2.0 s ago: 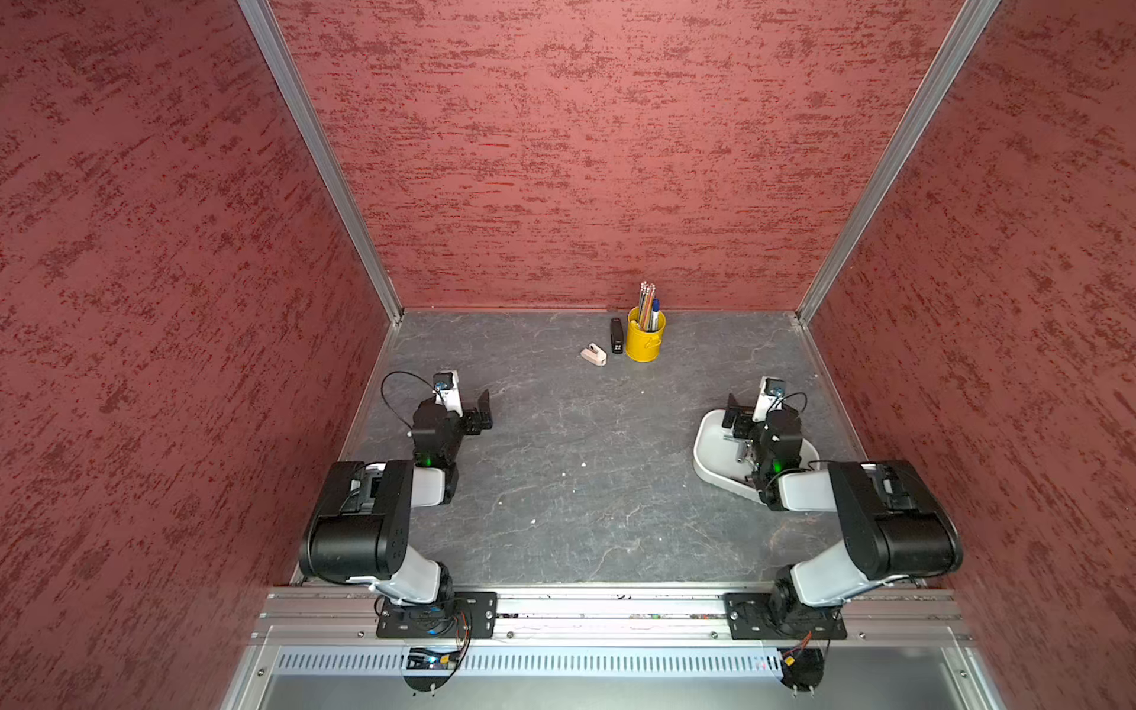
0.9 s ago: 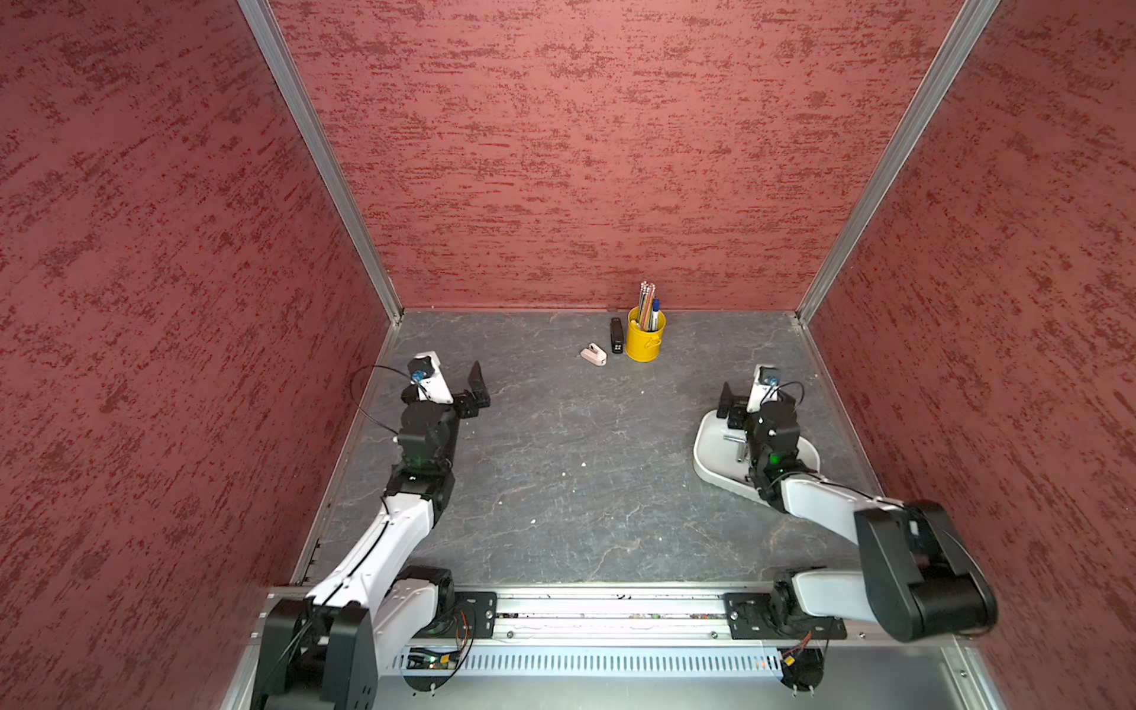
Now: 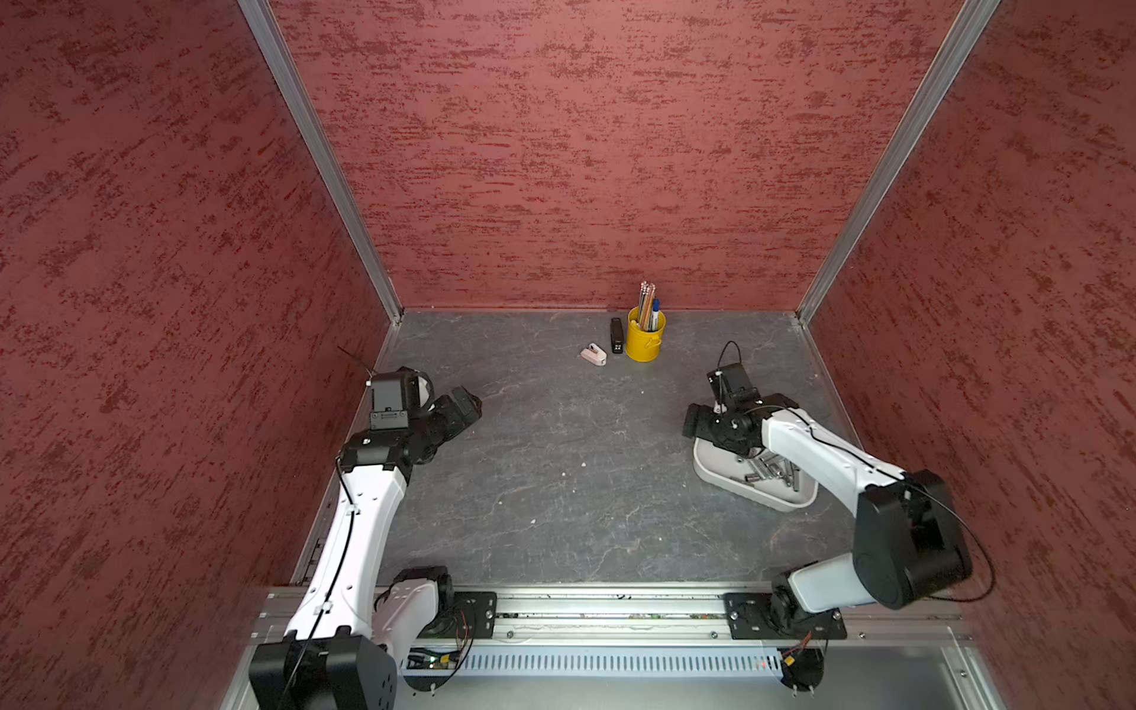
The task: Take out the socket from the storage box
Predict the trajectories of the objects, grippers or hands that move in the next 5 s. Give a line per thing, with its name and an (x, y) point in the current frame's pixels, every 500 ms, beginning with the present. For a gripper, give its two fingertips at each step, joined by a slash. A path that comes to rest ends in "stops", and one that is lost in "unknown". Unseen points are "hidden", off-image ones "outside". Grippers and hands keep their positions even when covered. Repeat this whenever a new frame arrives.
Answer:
white storage box: (756, 460) (738, 454) (708, 446) (659, 432) (634, 427) stops
short metal socket: hidden hidden (726, 438) hidden hidden hidden (628, 417) (628, 417) (628, 417) (628, 417) hidden
short metal socket: (793, 469) (777, 460) (767, 454) hidden hidden hidden (666, 419) (666, 419) (666, 419) (666, 419) hidden
long thin metal socket: hidden hidden (691, 428) (643, 420) hidden (612, 417) (612, 417) (612, 417) (612, 419) (614, 422) hidden
long metal socket: (758, 467) (742, 460) (713, 451) (664, 438) (640, 432) (635, 431) (635, 431) (635, 431) (635, 431) (635, 431) hidden
robot's left gripper: (445, 429)/(480, 402) (453, 433)/(485, 407) (454, 434)/(486, 408) (455, 436)/(488, 410) (454, 436)/(488, 410) (436, 442)/(468, 411) (457, 435)/(486, 412) (465, 440)/(497, 421) stops
robot's right gripper: (686, 428)/(723, 441) (661, 426)/(697, 435) (617, 417)/(652, 421) (566, 412)/(601, 412) (543, 422)/(578, 418) (544, 422)/(578, 415) (575, 400)/(607, 393) (614, 409)/(637, 404) (621, 418)/(641, 412) (623, 417)/(635, 413) (622, 406)/(631, 402)

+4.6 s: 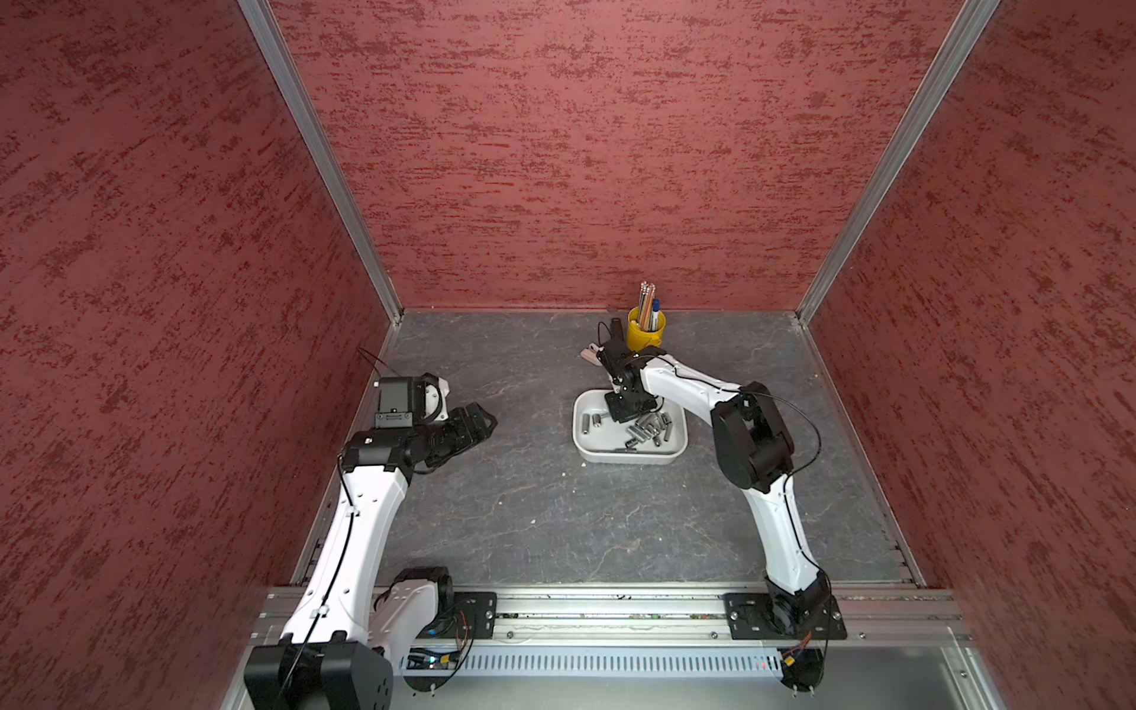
short metal socket: (628, 417) hidden hidden hidden hidden hidden hidden hidden hidden hidden (701, 435)
robot's left gripper: (464, 440)/(496, 422) (465, 440)/(496, 422) (465, 440)/(496, 422) (465, 440)/(496, 422) (465, 440)/(496, 422) (466, 441)/(496, 423) (466, 441)/(496, 423) (466, 441)/(496, 423) (467, 441)/(497, 424) (505, 444)/(536, 436) (589, 423)/(613, 424)
robot's right gripper: (624, 417)/(633, 413) (620, 399)/(629, 395) (608, 459)/(611, 449) (598, 491)/(597, 480) (601, 426)/(606, 418) (699, 418)/(710, 419) (696, 432)/(707, 433) (693, 432)/(709, 434) (694, 421)/(717, 425) (719, 402)/(749, 406) (729, 393)/(760, 398)

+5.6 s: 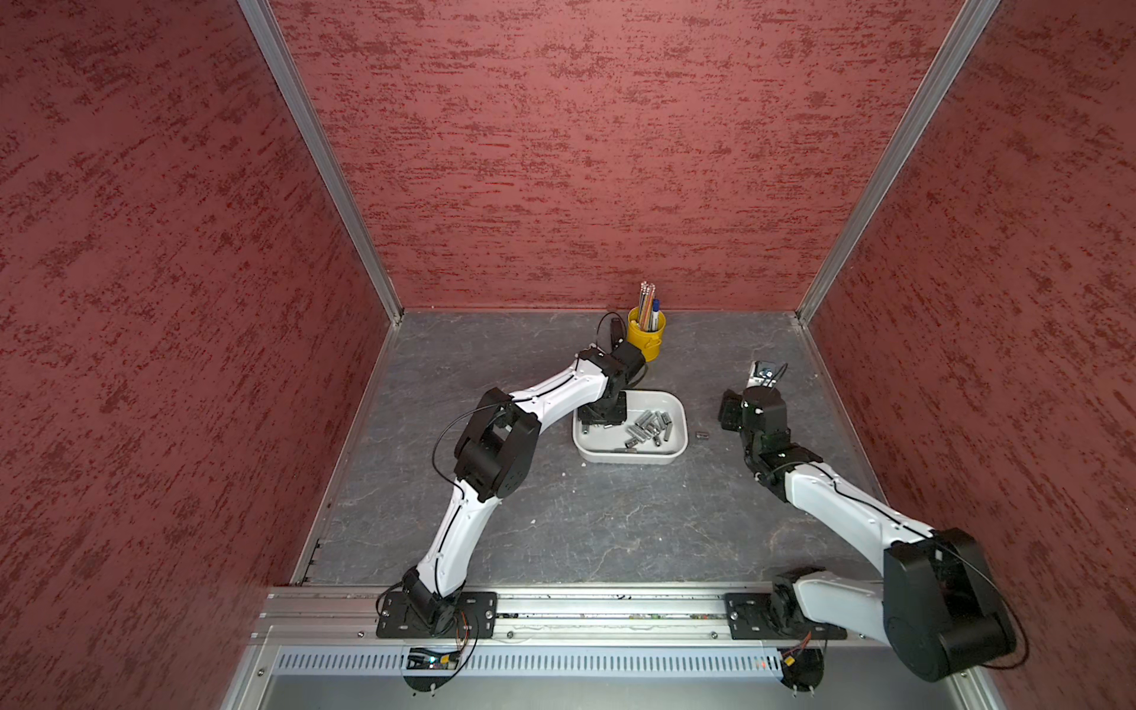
short metal socket: hidden (596, 419) (596, 419) hidden hidden hidden hidden hidden hidden hidden (547, 430)
robot's left gripper: (593, 420)/(609, 420) (593, 420)/(605, 420) (597, 417)/(605, 417) (568, 385)/(577, 384) (522, 432)/(530, 430) (534, 436)/(541, 434) (541, 431)/(549, 428) (540, 430)/(554, 427) (538, 433)/(555, 428) (533, 417)/(554, 411) (499, 427)/(525, 421)
robot's right gripper: (729, 392)/(760, 398) (728, 392)/(760, 398) (728, 392)/(759, 398) (728, 392)/(759, 398) (728, 392)/(759, 398) (728, 392)/(759, 398) (727, 392)/(759, 398) (727, 392)/(760, 398) (727, 392)/(760, 398) (726, 392)/(759, 398) (687, 371)/(708, 370)

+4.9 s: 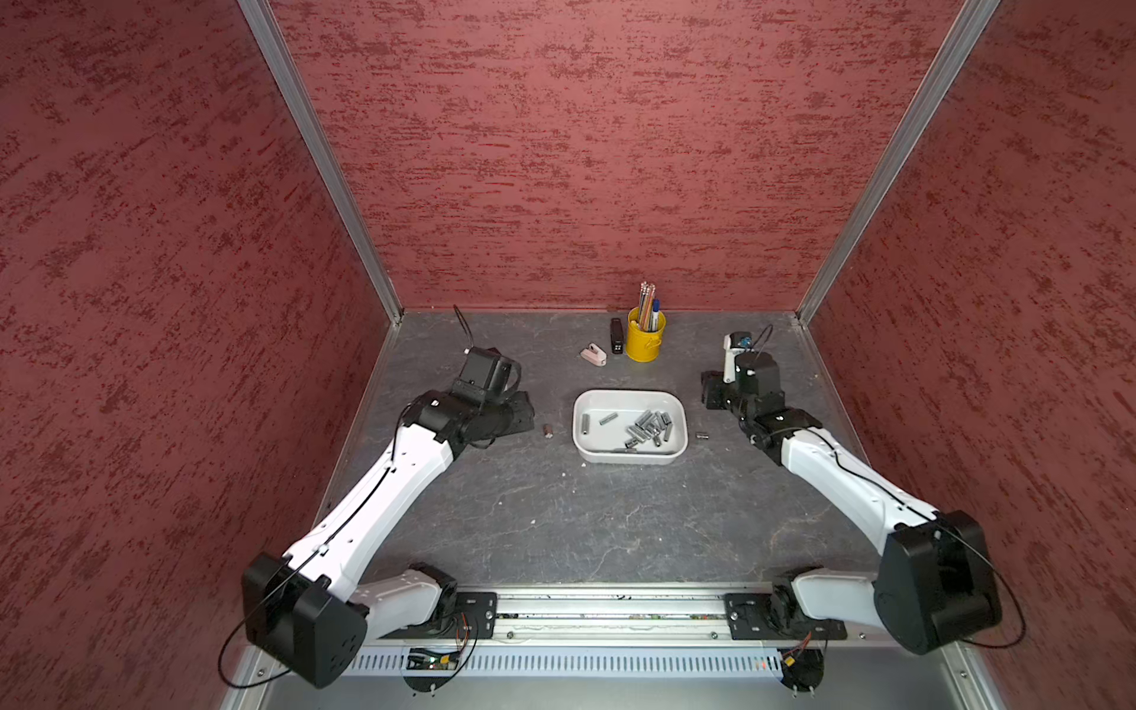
short metal socket: (666, 419) (666, 419) (666, 419) (666, 419) (666, 419) hidden hidden hidden (719, 446) stops
robot's left gripper: (507, 418)/(533, 412) (484, 444)/(510, 438) stops
robot's right gripper: (701, 376)/(725, 376) (655, 400)/(669, 399) (663, 408)/(673, 406) (665, 416)/(674, 414) (662, 419)/(672, 417) (655, 417)/(662, 416) (673, 392)/(679, 393) (731, 437)/(738, 440) (719, 439)/(726, 442) stops

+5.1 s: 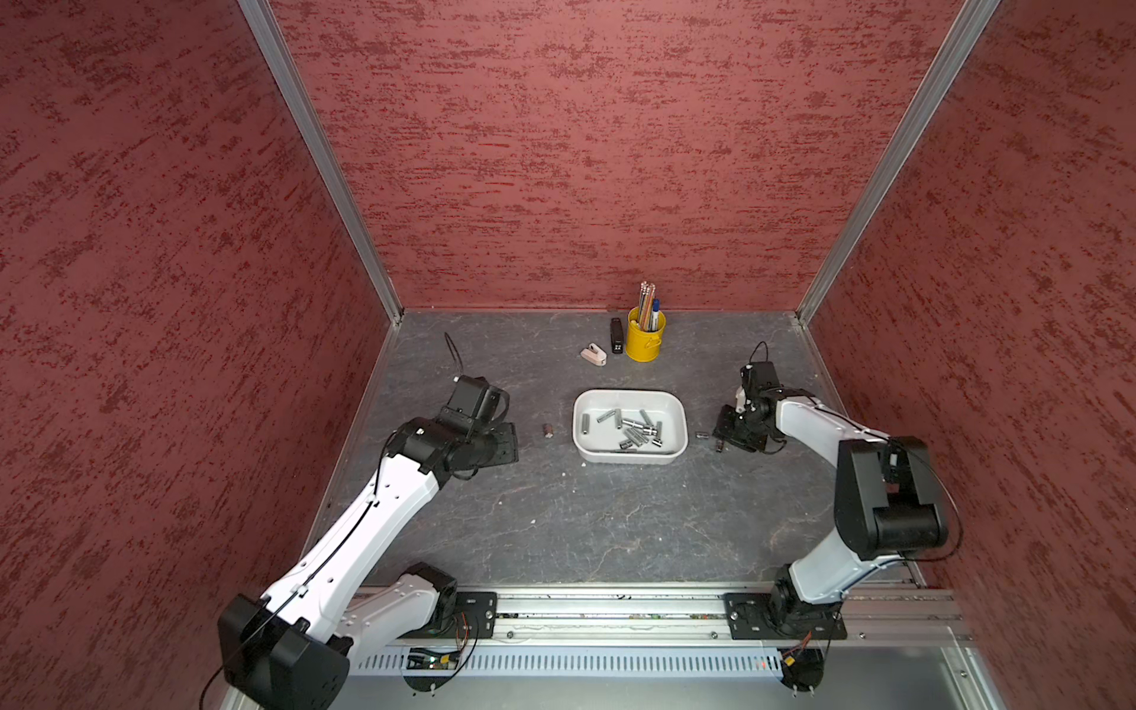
long thin metal socket: (605, 415) hidden (605, 415) (605, 415) (604, 414) (602, 412) hidden hidden hidden (588, 490) (588, 490)
robot's left gripper: (488, 449)/(517, 444) (580, 411)/(599, 414) (602, 406)/(614, 409) (600, 416)/(611, 419) (604, 417)/(607, 418) (599, 404)/(603, 404) (577, 490)/(582, 491) (583, 494)/(588, 494) (580, 494)/(596, 494) (553, 449)/(578, 445) (504, 460)/(529, 453)
robot's right gripper: (714, 434)/(731, 441) (724, 421)/(741, 428) (721, 427)/(737, 435) (719, 427)/(734, 434) (717, 428)/(732, 435) (716, 428)/(732, 435) (715, 427)/(731, 434) (715, 427)/(730, 435) (714, 428)/(730, 435) (660, 400)/(675, 404) (607, 408)/(619, 409)

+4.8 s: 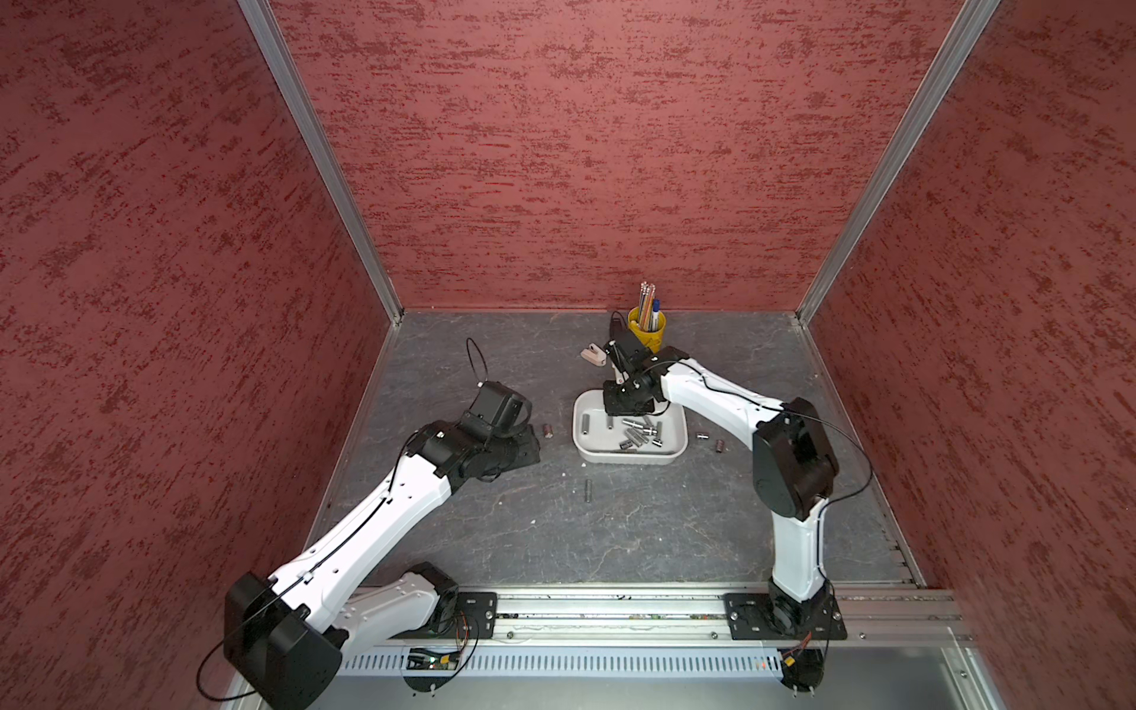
long metal socket: (611, 419) (611, 419) (609, 419) (607, 419) hidden hidden hidden (733, 463) stops
robot's left gripper: (513, 453)/(538, 447) (497, 466)/(522, 459) (496, 467)/(521, 460) (496, 467)/(521, 459) (498, 468)/(523, 460) (501, 466)/(526, 458) (503, 468)/(527, 460) (504, 469)/(528, 461) (504, 469)/(529, 462) (506, 468)/(530, 461) (581, 415)/(605, 414)
robot's right gripper: (610, 407)/(624, 408) (605, 412)/(616, 412) (603, 416)/(610, 416) (604, 405)/(610, 406) (607, 412)/(613, 414) (613, 444)/(619, 446) (696, 451)/(702, 453) (730, 458)/(736, 460) (730, 461)/(737, 464) (727, 459)/(740, 465) (737, 441)/(754, 449)

